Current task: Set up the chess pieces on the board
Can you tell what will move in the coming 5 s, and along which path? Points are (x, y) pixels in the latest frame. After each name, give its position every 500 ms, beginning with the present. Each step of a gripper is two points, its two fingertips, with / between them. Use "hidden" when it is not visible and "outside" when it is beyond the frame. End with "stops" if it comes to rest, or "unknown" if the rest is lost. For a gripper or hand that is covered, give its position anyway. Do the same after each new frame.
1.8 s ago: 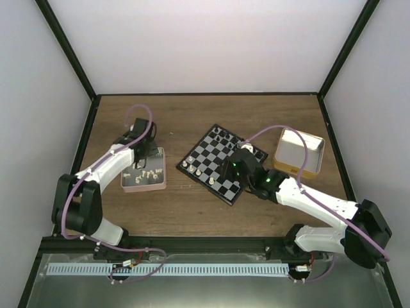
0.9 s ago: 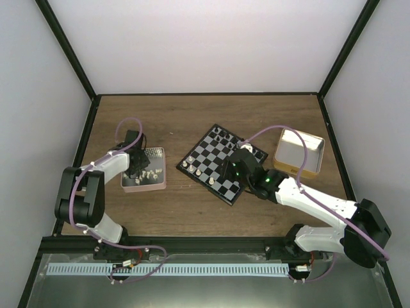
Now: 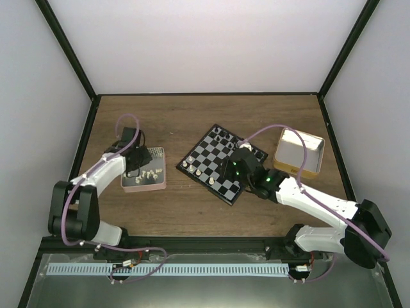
white chess rook: hidden hidden (201, 145) (200, 150) (200, 154) (208, 154) (229, 173) hidden hidden hidden (231, 193)
robot's left gripper: (143, 160)/(145, 158) (190, 146)/(193, 147) (201, 147)/(202, 150) (201, 152)/(202, 156) (201, 154)/(201, 158) (197, 146)/(203, 163) (182, 129)/(198, 142) (179, 128)/(198, 137) (179, 128)/(198, 137) (179, 128)/(197, 137) (150, 135)/(168, 132)
robot's right gripper: (219, 162)/(229, 164) (214, 134)/(221, 137) (204, 140)/(209, 138) (202, 145)/(205, 144) (198, 150)/(200, 149) (202, 148)/(202, 148) (230, 169)/(232, 169) (232, 185)/(234, 185) (228, 189)/(230, 189) (226, 191)/(233, 190) (224, 182)/(234, 182)

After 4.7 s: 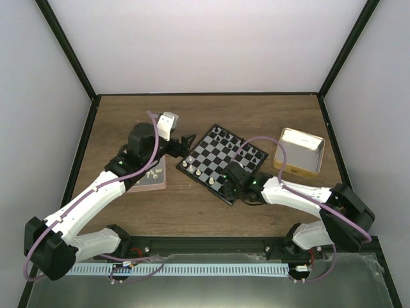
white chess bishop: (138, 179) (138, 179) (138, 179) (136, 178) (136, 178) (136, 178) hidden hidden hidden hidden (194, 150)
robot's left gripper: (176, 127)/(195, 135) (133, 154)/(145, 148) (130, 168)/(140, 163) (130, 165)/(141, 160) (129, 160)/(139, 155) (130, 163)/(141, 158) (131, 173)/(137, 168) (133, 173)/(139, 169) (138, 167)/(142, 165) (174, 144)/(177, 144) (194, 154)/(195, 156)
robot's right gripper: (225, 190)/(233, 189) (223, 178)/(233, 178) (223, 178)/(232, 178) (222, 177)/(231, 177) (222, 177)/(231, 177) (221, 176)/(230, 176) (220, 177)/(230, 176) (220, 177)/(229, 176) (218, 176)/(227, 176) (206, 150)/(214, 151) (200, 140)/(206, 140)

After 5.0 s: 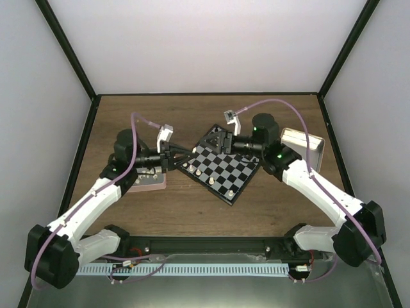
white chess bishop: (194, 150) (193, 154) (193, 155) (198, 155) (202, 154) hidden hidden hidden hidden (217, 186) (217, 186)
robot's left gripper: (194, 153)/(195, 156) (193, 157)/(192, 160) (194, 157)/(194, 160) (195, 154)/(195, 160) (188, 143)/(196, 153) (175, 134)/(190, 142) (174, 134)/(190, 141) (174, 134)/(190, 141) (174, 134)/(190, 141) (163, 135)/(181, 137) (135, 161)/(145, 156)
robot's right gripper: (201, 140)/(207, 140) (199, 147)/(200, 145) (194, 153)/(195, 151) (193, 151)/(193, 151) (209, 150)/(210, 150) (221, 170)/(222, 170) (220, 181)/(221, 180) (216, 180)/(217, 179) (213, 182)/(218, 180) (214, 177)/(223, 175) (214, 171)/(224, 169)

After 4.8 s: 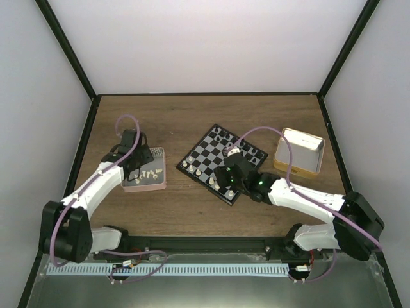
white chess pawn: hidden hidden hidden hidden hidden (199, 146) hidden (212, 165) (211, 165) (211, 166) hidden
robot's left gripper: (138, 156)/(149, 152) (137, 163)/(144, 159) (138, 159)/(143, 156) (140, 157)/(140, 156) (163, 150)/(164, 149) (203, 152)/(204, 152) (210, 164)/(212, 163) (205, 160)/(212, 158) (207, 162)/(213, 162) (210, 162)/(211, 162) (198, 159)/(199, 159)
robot's right gripper: (214, 170)/(224, 169) (215, 171)/(224, 170) (215, 171)/(224, 170) (215, 170)/(224, 169) (221, 165)/(230, 165) (232, 163)/(240, 164) (236, 166)/(244, 167) (235, 167)/(244, 169) stops

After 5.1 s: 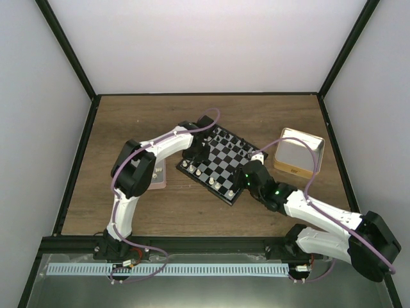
white chess pawn: hidden hidden hidden (143, 173) (143, 173) hidden (143, 175) (143, 175) hidden (183, 152) (197, 147)
robot's left gripper: (197, 159)/(198, 159) (195, 162)/(196, 162) (196, 163)/(197, 163) (194, 159)/(200, 160) (155, 161)/(164, 159) (140, 174)/(146, 172) (140, 172)/(146, 169) (143, 169)/(145, 168) (151, 155)/(153, 153) (186, 149)/(187, 146) (198, 146)/(199, 144)
robot's right gripper: (234, 169)/(242, 170) (233, 169)/(242, 171) (233, 170)/(242, 171) (233, 170)/(242, 171) (231, 171)/(240, 172) (228, 170)/(237, 171) (228, 170)/(236, 171) (228, 170)/(236, 171) (215, 162)/(225, 163) (196, 154)/(206, 155) (195, 150)/(199, 150)

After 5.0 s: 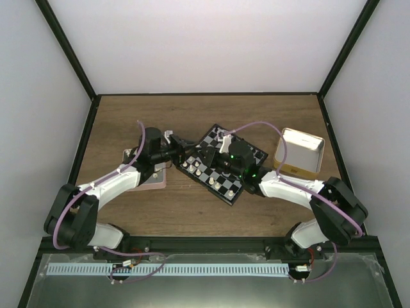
white chess pawn: (198, 146) (198, 146) hidden hidden hidden hidden hidden hidden hidden hidden (202, 167)
robot's left gripper: (198, 146)/(199, 143) (198, 146)/(199, 143) (184, 149)/(187, 141) (157, 133)/(167, 130) (143, 132)/(155, 130) (138, 131)/(151, 130) (137, 131)/(149, 130) (137, 131)/(149, 129) (136, 131)/(149, 129) (136, 132)/(148, 130) (139, 151)/(153, 147)
robot's right gripper: (195, 150)/(199, 150) (198, 148)/(199, 148) (204, 156)/(205, 156) (203, 161)/(204, 161) (203, 166)/(204, 165) (203, 167)/(204, 167) (202, 167)/(205, 166) (203, 168)/(205, 167) (203, 165)/(204, 164) (200, 165)/(205, 164) (201, 156)/(207, 155)

